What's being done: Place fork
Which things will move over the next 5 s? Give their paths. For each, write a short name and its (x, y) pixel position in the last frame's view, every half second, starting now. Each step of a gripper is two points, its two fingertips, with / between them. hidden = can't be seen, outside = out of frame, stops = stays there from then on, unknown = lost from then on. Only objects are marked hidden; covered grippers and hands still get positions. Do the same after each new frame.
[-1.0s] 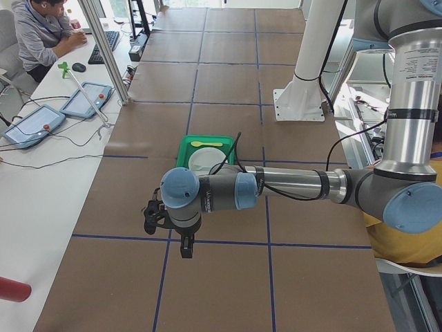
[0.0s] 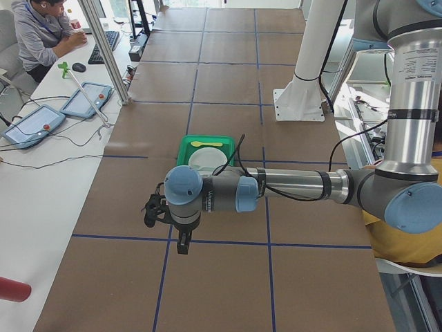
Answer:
pale green plastic fork: (208, 168) (208, 168) (208, 168) (208, 168) (208, 168) (208, 168) (208, 168) (208, 168) (206, 166) (201, 161) (197, 172)
robot's left gripper: (185, 246)/(190, 219) (185, 208)/(191, 186) (194, 182)/(197, 164) (199, 173)/(203, 158) (200, 172)/(203, 158) (204, 174)/(207, 160) (207, 174)/(210, 162) (208, 174)/(210, 164) (209, 170)/(209, 168) (204, 163)/(204, 161) (199, 173)/(200, 172)

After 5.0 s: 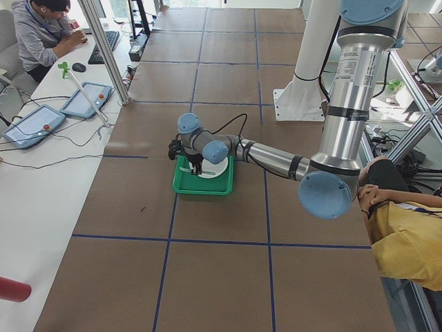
pale green plastic fork: (197, 172) (198, 178) (199, 182) (200, 185) (200, 187) (200, 188) hidden hidden hidden hidden hidden
robot's left gripper: (199, 173)/(200, 172) (201, 182)/(201, 180) (201, 184)/(202, 182) (201, 185)/(202, 181) (194, 189)/(197, 175) (174, 205)/(180, 189) (164, 229)/(171, 210) (165, 254)/(172, 232) (169, 256)/(176, 231) (169, 255)/(177, 227) (168, 252)/(176, 224)

